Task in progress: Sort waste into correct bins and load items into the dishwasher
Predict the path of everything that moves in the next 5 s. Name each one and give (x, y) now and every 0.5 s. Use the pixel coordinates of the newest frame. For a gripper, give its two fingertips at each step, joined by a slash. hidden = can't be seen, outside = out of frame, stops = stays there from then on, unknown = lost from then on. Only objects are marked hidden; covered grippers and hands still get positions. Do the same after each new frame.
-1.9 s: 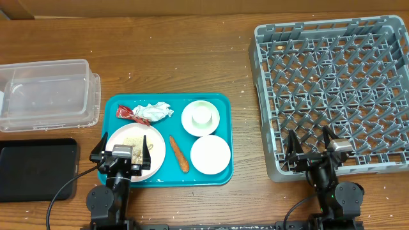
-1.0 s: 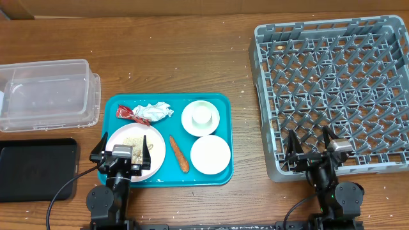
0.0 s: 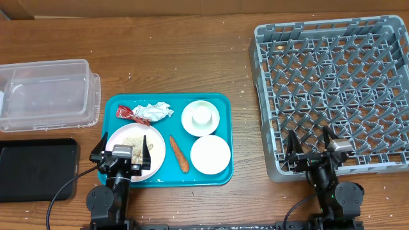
large pinkish-white plate: (135, 153) (135, 153) (135, 153) (135, 153) (135, 153) (134, 153) (133, 154) (131, 153) (125, 147) (120, 142) (87, 132)
rice and peanut food scraps: (133, 154) (133, 154) (133, 154) (133, 154) (133, 154) (132, 155) (131, 155) (128, 155) (122, 149) (116, 144) hidden
robot's left gripper: (108, 133)/(144, 136) (132, 126)/(167, 144) (134, 100)/(164, 111) (143, 138)/(166, 131) (146, 147)/(169, 142) (151, 155)/(167, 151) (156, 156)/(168, 154) (161, 151)/(162, 151) (154, 140)/(154, 140) (149, 135)/(149, 135) (115, 114)/(115, 114)

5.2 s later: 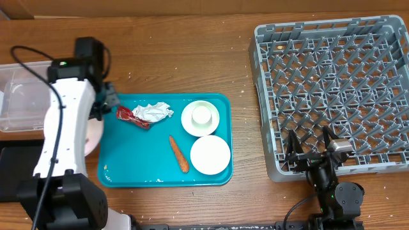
large pinkish-white plate: (74, 128) (48, 139) (31, 149) (26, 157) (20, 157) (45, 145) (99, 140) (125, 150) (131, 153) (135, 153) (135, 153)
rice and peanut food scraps: hidden hidden (32, 163) (32, 177) stops
robot's left gripper: (100, 111)/(100, 111) (63, 111)/(63, 111) (40, 126)/(40, 126) (7, 135)/(7, 135) outside (12, 136)/(12, 136) (126, 120)/(126, 120) (164, 139)/(164, 139) (151, 146)/(163, 143) (168, 142)/(180, 139) (178, 149)/(188, 146)

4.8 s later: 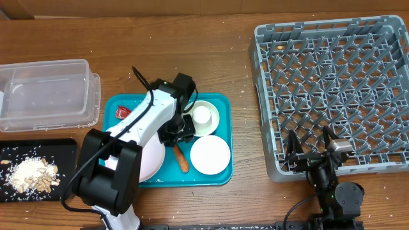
orange carrot: (180, 155) (180, 156) (180, 158) (181, 159) (117, 159) (54, 159) (36, 165) (46, 173) stops
robot's left gripper: (175, 146)/(186, 142) (178, 150)/(185, 147) (173, 155)/(183, 152) (178, 159)/(184, 157) (158, 144)/(161, 143) (38, 143)/(40, 139) (36, 173)/(37, 168) (22, 178)/(32, 153) (111, 103)/(130, 86) (138, 114)/(155, 99) (120, 124)/(137, 108)

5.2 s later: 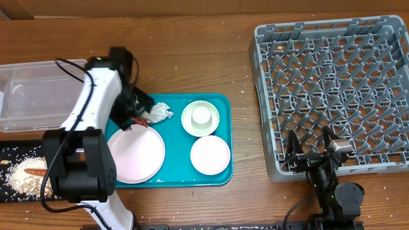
red wrapper: (132, 117) (132, 118) (119, 105) hidden hidden (43, 102) (43, 102) (43, 102) (43, 102) (43, 102) hidden
robot's left gripper: (131, 129)/(148, 114) (136, 131)/(145, 122) (131, 115)/(131, 115) (62, 100)/(62, 100) (29, 98)/(42, 76) (127, 97)/(148, 79) (150, 112)/(163, 93) (153, 113)/(160, 101) (155, 114)/(156, 111) (136, 82)/(137, 81) (45, 70)/(47, 65)

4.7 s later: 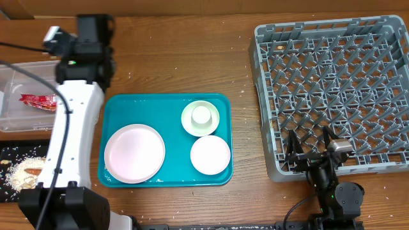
red wrapper: (43, 102) hidden (33, 104) (33, 104) (33, 104) (33, 104) hidden hidden hidden hidden hidden
robot's left gripper: (83, 58)/(83, 58) (31, 98)/(43, 77) (84, 78)/(103, 53) (155, 93)/(184, 85) (120, 98)/(148, 82) (127, 106)/(154, 89) (82, 110)/(101, 82) (75, 113)/(92, 83) (66, 116)/(83, 86) stops
robot's right gripper: (291, 130)/(323, 126) (291, 130)/(323, 126) (291, 130)/(323, 126) (291, 130)/(323, 126) (291, 130)/(323, 126) (283, 136)/(313, 121) (289, 136)/(315, 114) (247, 74)/(273, 54) (196, 88)/(221, 76) (186, 115)/(214, 104) (189, 115)/(215, 108)

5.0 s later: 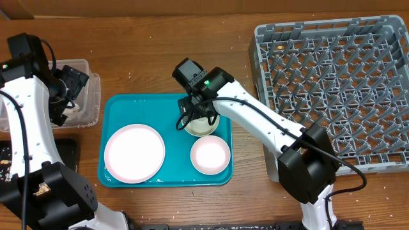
small white cup: (201, 116) (201, 116) (203, 113) (246, 84) (345, 59) (349, 74) stops
pale greenish-white bowl: (201, 118) (201, 118) (201, 118) (201, 118) (201, 118) (201, 118) (201, 118) (201, 118) (201, 118) (207, 95) (266, 90)
robot's right gripper: (189, 115)/(215, 108) (192, 119)/(213, 114) (194, 118)/(212, 114) (234, 62)/(254, 62) (373, 42)/(392, 56) (352, 58)/(376, 74) (239, 61)/(265, 63) (172, 120)/(193, 110) (176, 129)/(188, 122) (184, 104)/(184, 104) (306, 36)/(306, 36)

